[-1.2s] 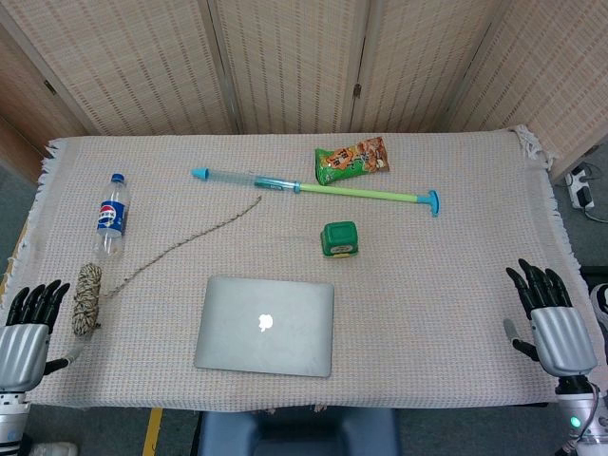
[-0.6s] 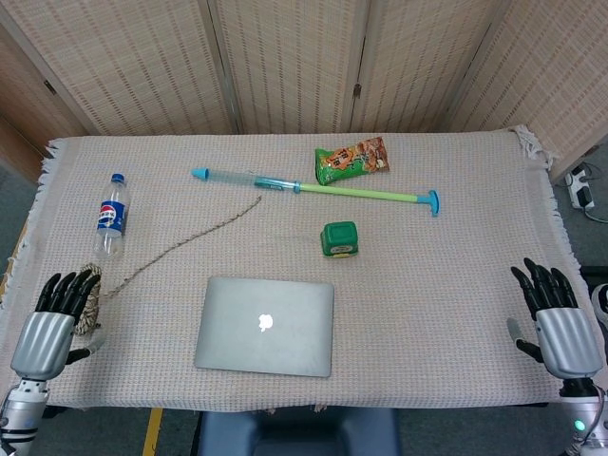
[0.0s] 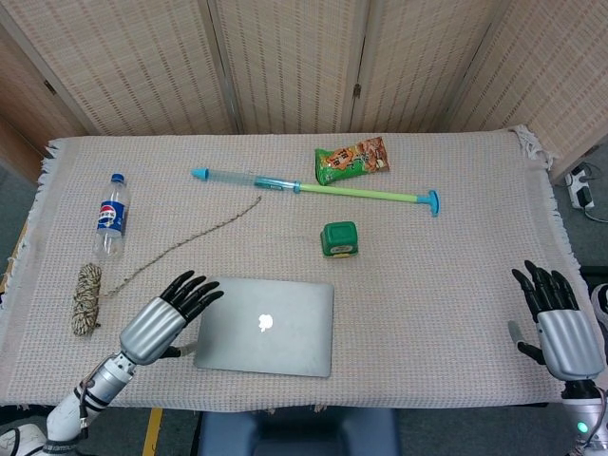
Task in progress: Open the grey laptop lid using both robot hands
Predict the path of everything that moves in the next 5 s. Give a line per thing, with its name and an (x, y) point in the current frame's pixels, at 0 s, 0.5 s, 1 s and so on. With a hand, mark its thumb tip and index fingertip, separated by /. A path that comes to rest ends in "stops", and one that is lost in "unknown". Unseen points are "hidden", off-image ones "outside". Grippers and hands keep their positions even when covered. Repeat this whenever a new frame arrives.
grey laptop: (266, 326) (266, 326) (266, 326) (266, 326) (266, 323) (267, 312) (268, 297) (269, 284) stops
left robot hand: (199, 344)/(223, 293) (255, 373)/(292, 332) (267, 375)/(304, 336) (266, 373)/(300, 333) (264, 372)/(296, 331) (264, 362)/(294, 325) (268, 337)/(291, 304) (268, 302)/(285, 263) (273, 300)/(290, 260) (275, 298)/(293, 259) (275, 294)/(293, 254)
right robot hand: (511, 322)/(513, 270) (503, 321)/(503, 270) (503, 322)/(504, 272) (505, 323)/(506, 272) (505, 324)/(507, 273) (501, 327)/(501, 275) (481, 339)/(475, 288) (433, 375)/(410, 329) (391, 382)/(360, 347) (344, 361)/(312, 333) (333, 361)/(302, 335)

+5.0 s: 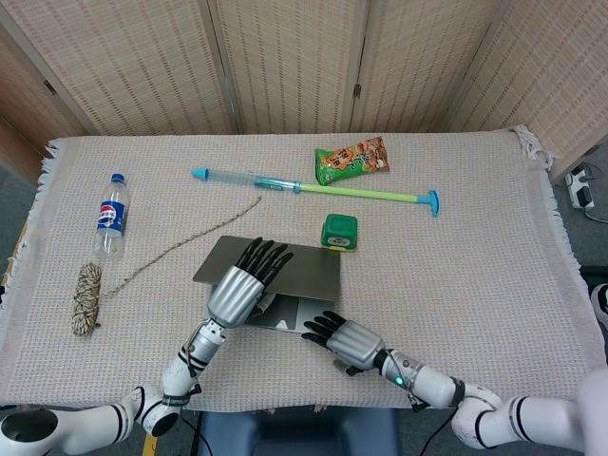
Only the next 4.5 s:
grey laptop: (270, 284) (270, 279) (270, 276) (270, 270) (271, 264) (271, 257) stops
left robot hand: (275, 294)/(293, 254) (274, 270)/(291, 227) (275, 244)/(292, 199) (279, 230)/(294, 185) (281, 218)/(295, 172) (266, 199)/(276, 152) (238, 188)/(240, 140) (216, 195)/(221, 146) (169, 225)/(172, 176) (108, 285)/(99, 222)
right robot hand: (333, 361)/(302, 335) (330, 361)/(297, 335) (327, 358)/(295, 333) (326, 357)/(295, 332) (326, 356)/(295, 331) (324, 355)/(293, 329) (324, 354)/(293, 329) (327, 353)/(296, 326) (360, 339)/(330, 307) (449, 321)/(432, 278)

